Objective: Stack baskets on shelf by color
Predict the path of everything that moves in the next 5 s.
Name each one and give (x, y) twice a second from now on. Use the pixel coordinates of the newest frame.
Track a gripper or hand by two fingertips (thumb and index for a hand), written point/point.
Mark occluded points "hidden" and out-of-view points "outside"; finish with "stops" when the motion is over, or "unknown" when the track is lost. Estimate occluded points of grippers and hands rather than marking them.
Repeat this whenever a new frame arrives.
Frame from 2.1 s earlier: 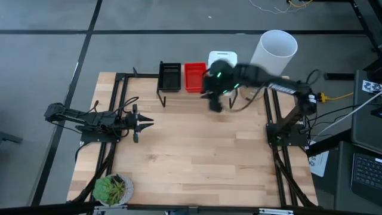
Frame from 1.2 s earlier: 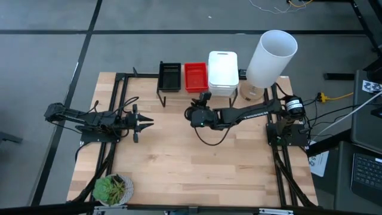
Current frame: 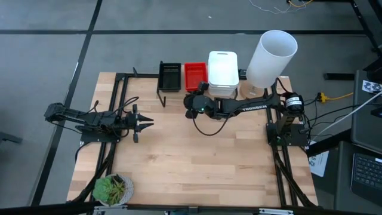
robot's right gripper: (187, 94)/(188, 91) (184, 96)/(186, 93) (190, 91)/(191, 88) (180, 58)/(182, 54) (186, 72)/(186, 68) (191, 81)/(191, 77) (189, 84)/(189, 80) (186, 84)/(186, 81) (184, 82)/(184, 78) (206, 82)/(206, 77) (220, 78)/(220, 73)

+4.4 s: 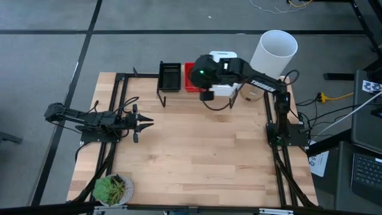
robot's right gripper: (196, 80)/(196, 76) (218, 80)/(218, 76) (226, 78)/(227, 74) (232, 79)/(233, 75) (233, 78)/(234, 74) (234, 78)/(235, 74) (234, 78)/(235, 74) (234, 78)/(234, 74) (248, 80)/(249, 77) (236, 79)/(237, 75) (238, 80)/(239, 76)

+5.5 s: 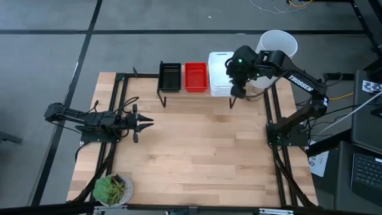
human hand: outside outside outside outside outside outside outside outside (228, 211)/(233, 204) (247, 211)/(252, 202) (256, 213)/(262, 206)
robot's right gripper: (230, 82)/(231, 78) (221, 96)/(221, 93) (217, 92)/(217, 88) (215, 102)/(215, 99) (193, 110)/(193, 106) (193, 120)/(193, 116) (196, 123)/(196, 119) (201, 48)/(203, 43) (203, 57)/(204, 53) (219, 57)/(220, 53) (227, 58)/(227, 58)

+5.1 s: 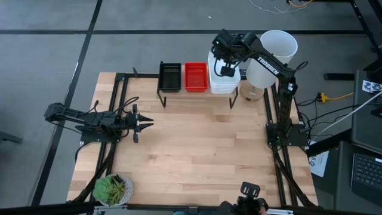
robot's right gripper: (229, 58)/(229, 58) (233, 60)/(233, 60) (233, 60)/(233, 60) (234, 59)/(234, 59) (236, 62)/(236, 62) (230, 58)/(230, 58) (227, 72)/(227, 72) (234, 97)/(234, 97) (241, 117)/(241, 117) (242, 127)/(242, 127) (240, 124)/(240, 124)

